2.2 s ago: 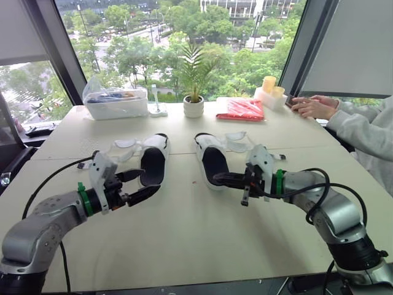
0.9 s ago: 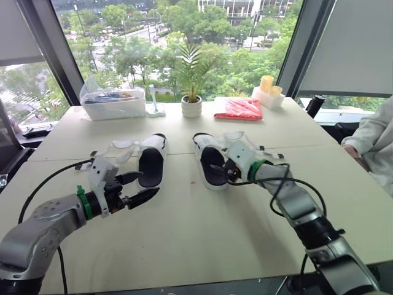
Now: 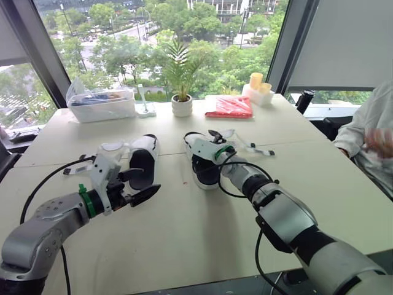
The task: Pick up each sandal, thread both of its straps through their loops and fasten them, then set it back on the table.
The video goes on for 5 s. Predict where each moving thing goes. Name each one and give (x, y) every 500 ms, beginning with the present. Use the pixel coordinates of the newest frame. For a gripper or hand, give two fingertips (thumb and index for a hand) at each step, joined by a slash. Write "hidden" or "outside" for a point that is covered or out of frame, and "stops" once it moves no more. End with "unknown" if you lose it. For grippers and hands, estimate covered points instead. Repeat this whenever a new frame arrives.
white sandal with black footbed: (202, 160) (203, 159) (208, 183) (213, 208) (216, 215) (218, 215) (220, 216) stops
left gripper: (144, 170)/(161, 185) (142, 171)/(160, 186) (149, 171)/(166, 186) (156, 171)/(173, 187) (165, 181)/(177, 203) (175, 196)/(182, 210) (188, 207)/(190, 213) (192, 208)/(194, 214) (194, 208)/(195, 213) stops
right gripper: (195, 154)/(209, 130) (196, 151)/(203, 144) (200, 174)/(206, 171) (204, 196)/(209, 197) (206, 182)/(220, 202) (221, 186)/(232, 184) (232, 193)/(241, 176) (218, 180)/(224, 173) (205, 166)/(208, 164) (209, 156)/(212, 156) (212, 146)/(216, 148)
hand on the left: (343, 152)/(348, 157) (341, 150)/(345, 155) (341, 151)/(345, 156) (341, 151)/(345, 157) (345, 155)/(350, 161) (350, 156)/(354, 163) (353, 157)/(357, 163) stops
hand on the right: (371, 130)/(365, 140) (389, 98)/(383, 89) (386, 103)/(380, 94) (383, 107)/(378, 99) (385, 109)/(381, 102) (388, 110)/(386, 103) stops

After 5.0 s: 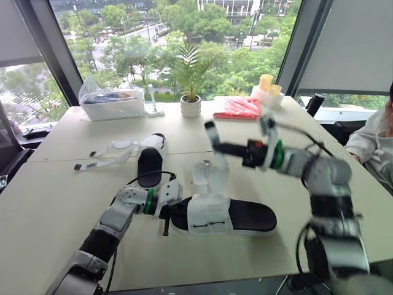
left gripper: (196, 208)/(197, 214) (196, 209)/(198, 215) (198, 210)/(199, 216) (199, 211)/(200, 217) (199, 211)/(200, 218) (199, 212)/(200, 218) (199, 213)/(201, 219) stops
right gripper: (212, 146)/(216, 148) (226, 244)/(222, 223) (246, 281)/(240, 248) (241, 273)/(241, 259) (226, 236)/(229, 236) (216, 206)/(219, 207) (213, 207)/(215, 207) (214, 217)/(216, 217) (219, 236)/(223, 220) (228, 256)/(232, 229) (222, 255)/(227, 236)

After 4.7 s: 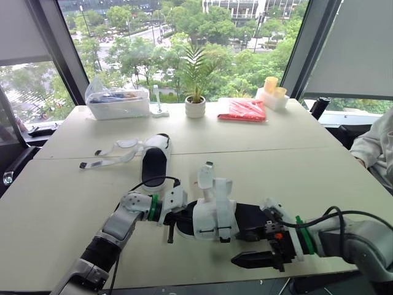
left gripper: (201, 214)/(202, 221) (201, 214)/(202, 221) (202, 215)/(203, 221) (204, 215)/(205, 222) (208, 216)/(208, 222) stops
right gripper: (231, 261)/(235, 237) (216, 251)/(222, 236) (228, 280)/(232, 275) (239, 285)/(241, 282) (235, 246)/(238, 244) (214, 191)/(217, 190) (214, 189)/(217, 187) (219, 189)/(226, 183) (223, 189)/(233, 178) (224, 189)/(232, 170) (215, 192)/(223, 179)
hand on the left: (360, 160)/(364, 166) (358, 160)/(362, 165) (359, 161)/(363, 166) (361, 162)/(366, 168) (367, 165)/(372, 170) outside (366, 165)/(370, 171) stops

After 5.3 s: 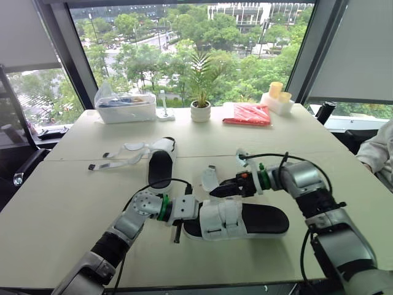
right gripper: (209, 194)/(218, 185) (182, 175)/(185, 175) (187, 159)/(190, 160) (202, 184)/(205, 183) (224, 250)/(223, 233) (236, 278)/(233, 246) (232, 263)/(232, 246) (226, 246)/(229, 243) (213, 223)/(216, 222) (209, 209)/(212, 208) (216, 207)/(220, 206)

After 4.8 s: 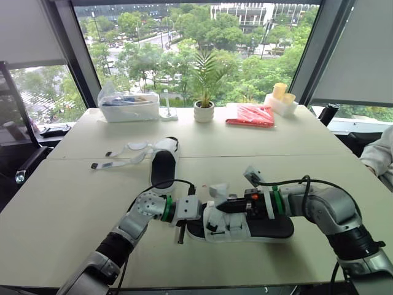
right gripper: (216, 207)/(219, 206) (218, 208)/(221, 207) (219, 210)/(222, 208) (220, 211)/(223, 207) (218, 213)/(222, 204) (216, 215)/(220, 201) (215, 213)/(219, 201) (213, 210)/(216, 203) (211, 206)/(214, 205) (209, 206)/(212, 205) (206, 212)/(209, 211)

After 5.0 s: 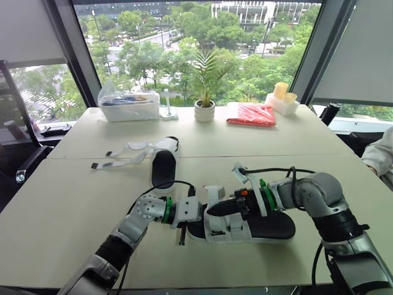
right gripper: (206, 212)/(209, 211) (208, 218)/(211, 217) (210, 225)/(213, 224) (227, 250)/(227, 232) (233, 266)/(235, 238) (224, 267)/(229, 240) (217, 264)/(225, 238) (213, 257)/(218, 242) (217, 245)/(220, 243) (224, 239)/(227, 239) (223, 217)/(227, 219)

